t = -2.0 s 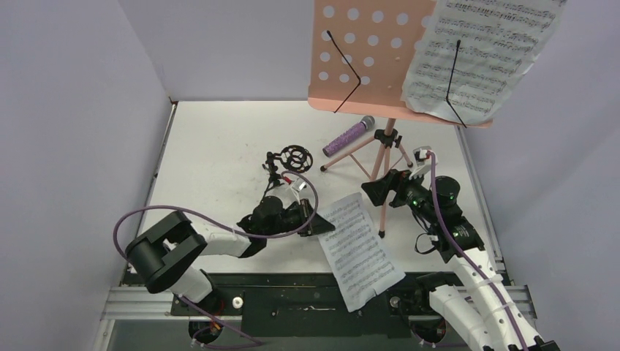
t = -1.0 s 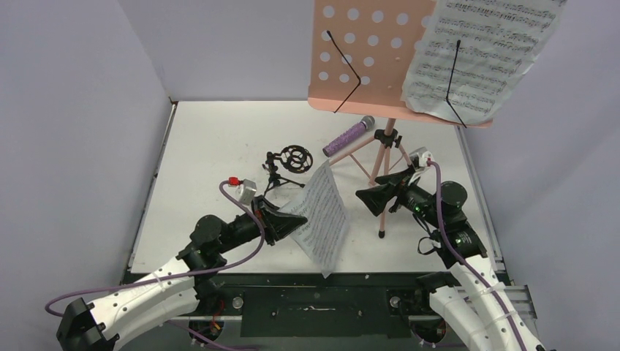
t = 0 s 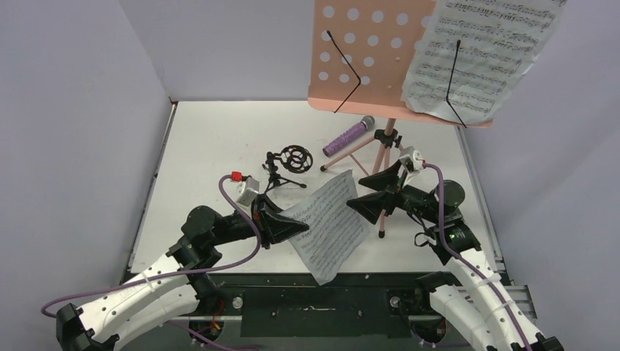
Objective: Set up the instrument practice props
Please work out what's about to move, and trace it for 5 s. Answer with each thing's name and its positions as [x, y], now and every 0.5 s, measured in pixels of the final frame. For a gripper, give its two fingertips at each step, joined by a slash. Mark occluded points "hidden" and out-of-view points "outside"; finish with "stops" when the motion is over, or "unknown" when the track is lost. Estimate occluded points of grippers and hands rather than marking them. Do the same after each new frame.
loose sheet of music: [327, 225] [329, 218] [331, 211] [334, 192] [331, 189] [329, 187] [324, 189] [322, 193] [321, 197] [321, 193] [323, 188]
robot's left gripper: [309, 224]/[309, 224] [310, 224]/[310, 224] [307, 212]/[307, 214] [290, 198]/[305, 212] [292, 191]/[307, 207] [301, 185]/[308, 202] [307, 194]/[307, 194] [302, 198]/[302, 198] [302, 203]/[302, 203] [303, 201]/[303, 205] [304, 193]/[306, 213]
robot's right gripper: [348, 201]/[357, 182] [336, 205]/[342, 184] [342, 192]/[342, 192] [353, 175]/[353, 175] [354, 173]/[354, 173] [352, 175]/[352, 174] [350, 175]/[350, 173] [340, 194]/[349, 174] [335, 201]/[338, 188] [334, 198]/[334, 198] [336, 194]/[336, 193]

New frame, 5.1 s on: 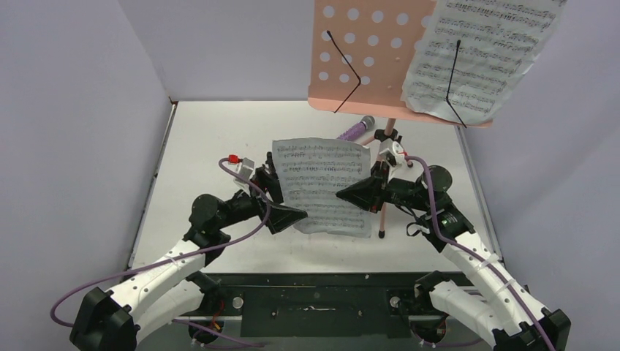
loose sheet of music: [325, 186] [334, 170] [363, 146] [395, 126] [429, 111] [443, 90] [443, 80] [442, 76] [440, 71] [438, 66] [431, 60]
robot's left gripper: [303, 192]/[307, 211] [296, 187]/[307, 200] [292, 179]/[306, 193] [291, 145]/[306, 161] [298, 117]/[313, 133] [317, 90]/[326, 100] [337, 78]/[344, 84] [353, 73]/[360, 77] [359, 73]/[364, 76] stops
robot's right gripper: [336, 192]/[337, 192] [345, 179]/[345, 179] [369, 162]/[369, 161] [393, 147]/[394, 146] [423, 135]/[424, 135] [435, 117]/[435, 117] [430, 106]/[431, 106] [431, 102]/[431, 101] [428, 96]/[428, 96] [429, 94]/[429, 94] [424, 82]/[425, 82]

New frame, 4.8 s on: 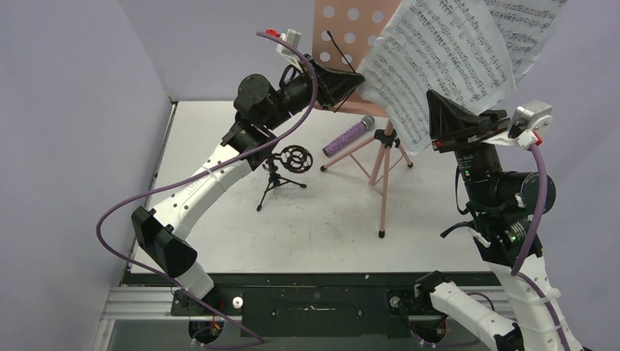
loose sheet of music: [436, 62] [421, 57] [406, 52] [390, 48] [374, 47] [369, 49] [370, 49] [371, 48] [370, 47] [354, 45] [345, 44]
robot's left gripper: [362, 75]/[362, 76] [361, 77]/[361, 78] [359, 80]/[359, 80] [360, 83]/[360, 83] [361, 85]/[361, 85] [357, 85]/[361, 89] [354, 86]/[359, 90] [354, 87]/[359, 91] [354, 91]/[359, 95] [353, 91]/[358, 95] [356, 82]/[357, 83]
robot's right gripper: [427, 87]/[427, 87] [420, 73]/[420, 73] [405, 64]/[405, 64] [396, 56]/[396, 56] [378, 56]/[378, 56] [369, 57]/[371, 56] [383, 66]/[394, 61] [385, 81]/[393, 79] [389, 80]/[390, 80] [385, 69]/[385, 69] [379, 68]/[379, 68]

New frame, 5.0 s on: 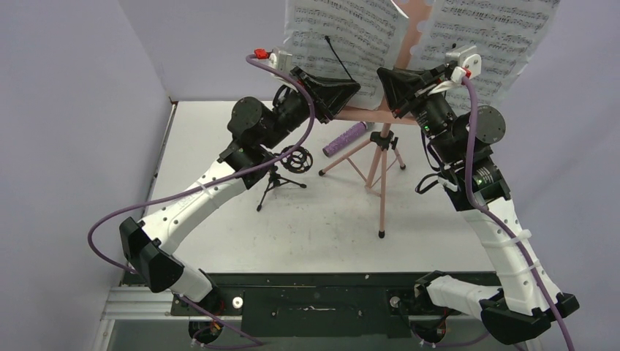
loose sheet of music: [345, 44] [340, 46] [334, 47] [329, 49] [332, 49] [341, 51] [343, 52] stops
robot's left gripper: [356, 81]/[357, 82] [357, 82]/[357, 82] [358, 84]/[358, 84] [357, 84]/[358, 85] [354, 84]/[355, 85] [354, 84]/[355, 85] [349, 85]/[354, 89] [338, 85]/[350, 96] [320, 94]/[339, 111] [290, 135]/[308, 151] [276, 177]/[298, 183]
robot's right gripper: [379, 67]/[379, 67] [381, 65]/[382, 65] [372, 67]/[373, 67] [370, 70]/[371, 70] [373, 69]/[374, 69] [379, 69]/[380, 69] [386, 68]/[387, 68] [380, 73]/[401, 67] [371, 86]/[399, 73] [362, 128]/[387, 105] [364, 167]/[387, 144]

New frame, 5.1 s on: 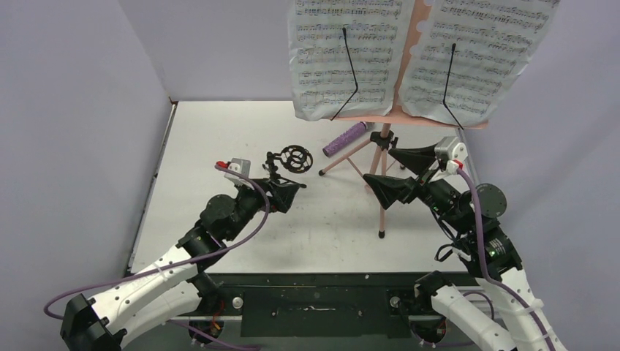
small black microphone tripod: [284, 172] [284, 172] [285, 172] [286, 172] [278, 176] [273, 179] stops
robot's left gripper: [274, 179]/[296, 183] [258, 162]/[283, 159] [268, 159]/[281, 152] [267, 160]/[278, 154] [261, 159]/[267, 155] [249, 160]/[259, 154] [245, 161]/[265, 156] [267, 137]/[292, 138] [309, 121]/[332, 124] [323, 137]/[344, 139] [322, 152]/[339, 155]
robot's right gripper: [364, 171]/[386, 150] [360, 182]/[382, 172] [358, 183]/[381, 174] [358, 182]/[380, 175] [358, 182]/[381, 175] [359, 182]/[383, 175] [358, 182]/[382, 176] [359, 183]/[382, 176] [363, 185]/[387, 178] [367, 187]/[391, 180] [368, 188]/[392, 181]

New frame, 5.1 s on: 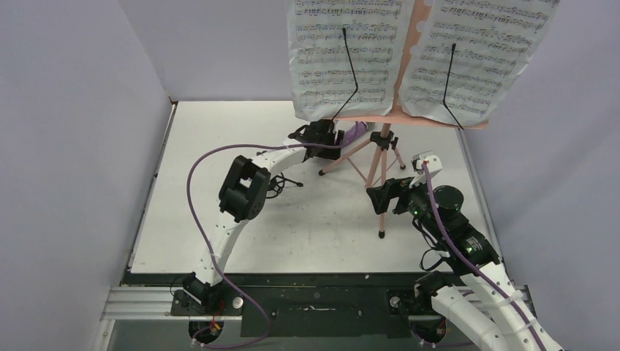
loose sheet of music: [348, 54] [348, 56] [349, 57] [351, 58] [351, 58] [351, 58] [351, 58] [351, 58] [351, 58] [354, 60] [362, 65]
pink music stand: [391, 89] [391, 90] [392, 91] [394, 92] [394, 92] [394, 92] [394, 92] [394, 92] [394, 92] [397, 93] [405, 96]
small black microphone tripod: [270, 180] [270, 180] [270, 180] [270, 180] [270, 180] [270, 180] [270, 180] [270, 180] [260, 181] [255, 183] [254, 183]
purple glitter microphone: [349, 136] [351, 138] [349, 138] [349, 136] [350, 136] [348, 137] [337, 142] [322, 152] [313, 165] [315, 177] [317, 192]
robot's left gripper: [324, 152]/[338, 155] [326, 159]/[332, 161] [318, 165]/[323, 167] [320, 140]/[340, 149] [326, 143]/[342, 149] [330, 149]/[337, 152] [316, 161]/[323, 164] [303, 174]/[310, 176] [294, 189]/[301, 190] [300, 204]/[308, 206] [297, 223]/[306, 225]

